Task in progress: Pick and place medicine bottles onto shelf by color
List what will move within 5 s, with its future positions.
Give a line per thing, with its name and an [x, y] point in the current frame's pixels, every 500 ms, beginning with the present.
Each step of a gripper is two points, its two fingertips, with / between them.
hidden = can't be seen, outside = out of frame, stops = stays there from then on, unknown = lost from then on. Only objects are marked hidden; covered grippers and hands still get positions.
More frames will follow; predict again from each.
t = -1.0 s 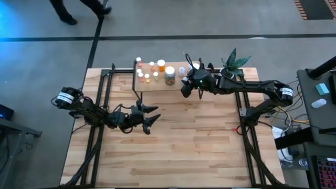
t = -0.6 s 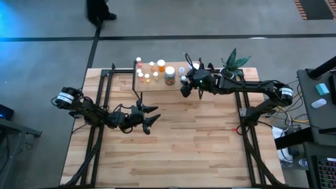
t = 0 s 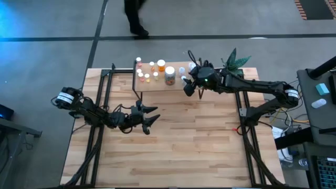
robot's left gripper: [158, 108]/[160, 114] [148, 101]/[150, 107] [136, 96]/[138, 103] [132, 97]/[134, 104] [123, 93]/[125, 99] [129, 101]/[129, 103] [133, 110]/[133, 110] [133, 114]/[133, 114] [133, 120]/[133, 120] [133, 125]/[133, 125] [133, 124]/[133, 124]
robot's right gripper: [184, 79]/[188, 74] [193, 91]/[196, 85] [203, 100]/[204, 94] [209, 103]/[209, 99] [214, 104]/[214, 103] [219, 108]/[219, 108] [214, 112]/[214, 112] [213, 115]/[213, 115] stops

